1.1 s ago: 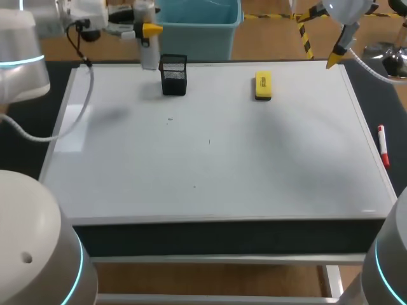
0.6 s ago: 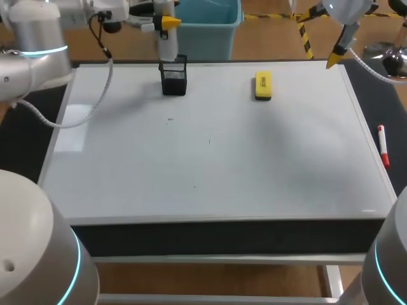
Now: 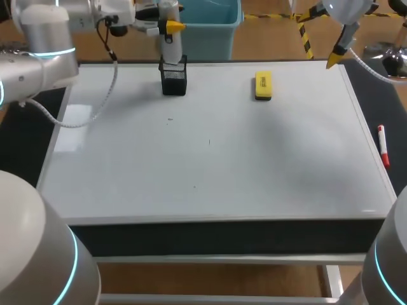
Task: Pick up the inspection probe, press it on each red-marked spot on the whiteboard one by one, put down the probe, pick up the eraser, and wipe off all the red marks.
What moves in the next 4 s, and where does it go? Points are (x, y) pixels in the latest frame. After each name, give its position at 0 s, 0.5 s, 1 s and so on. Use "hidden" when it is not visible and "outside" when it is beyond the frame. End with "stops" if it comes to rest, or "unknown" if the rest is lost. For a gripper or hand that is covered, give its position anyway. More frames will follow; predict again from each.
gray cylindrical inspection probe: (170, 30) (171, 35) (172, 39) (172, 45) (173, 53) (173, 56) (173, 58) stops
robot's left gripper: (179, 15) (180, 20) (180, 24) (179, 30) (180, 38) (181, 41) (180, 44) (180, 46) (173, 43)

